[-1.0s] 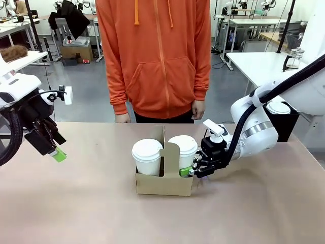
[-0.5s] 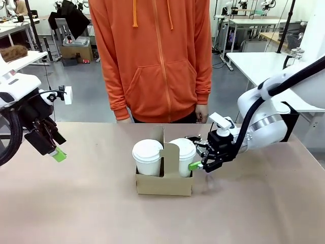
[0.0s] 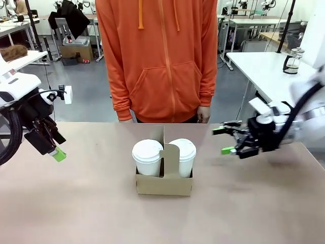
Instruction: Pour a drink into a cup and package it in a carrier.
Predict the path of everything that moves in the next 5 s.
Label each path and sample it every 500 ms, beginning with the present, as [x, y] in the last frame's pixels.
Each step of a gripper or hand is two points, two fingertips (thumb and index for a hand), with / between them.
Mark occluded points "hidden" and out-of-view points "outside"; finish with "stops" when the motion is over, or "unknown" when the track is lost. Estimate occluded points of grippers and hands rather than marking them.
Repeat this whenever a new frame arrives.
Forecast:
brown cardboard cup carrier: [164, 168] [164, 168] [164, 168] [164, 168] [164, 167] [172, 156] [209, 108] [251, 76] [281, 68] [298, 67] [301, 67]
white lidded paper cup: [148, 162] [148, 162] [148, 162] [148, 162] [148, 161] [158, 149] [203, 102] [255, 73] [290, 66] [306, 64] [307, 65]
white lidded paper cup: [181, 161] [181, 161] [181, 161] [181, 161] [182, 161] [189, 150] [213, 108] hidden [274, 65] [291, 64] [295, 65]
hand on the left: [133, 130]/[129, 136] [151, 126]/[146, 132] [158, 116]/[154, 121] [165, 106]/[162, 111] [169, 113]/[166, 118] [178, 127]/[175, 132] [224, 77]/[223, 82] [269, 48]/[267, 53] [295, 44]/[294, 49] [311, 45]/[312, 48] [309, 52]/[308, 57]
hand on the right: [200, 120]/[199, 124] [209, 120]/[207, 123] [211, 120]/[209, 122] [214, 119]/[211, 122] [211, 114]/[208, 117] [203, 106]/[201, 109] outside outside outside outside outside
robot's right gripper: [215, 133]/[222, 150] [276, 127]/[275, 137] [280, 132]/[279, 140] stops

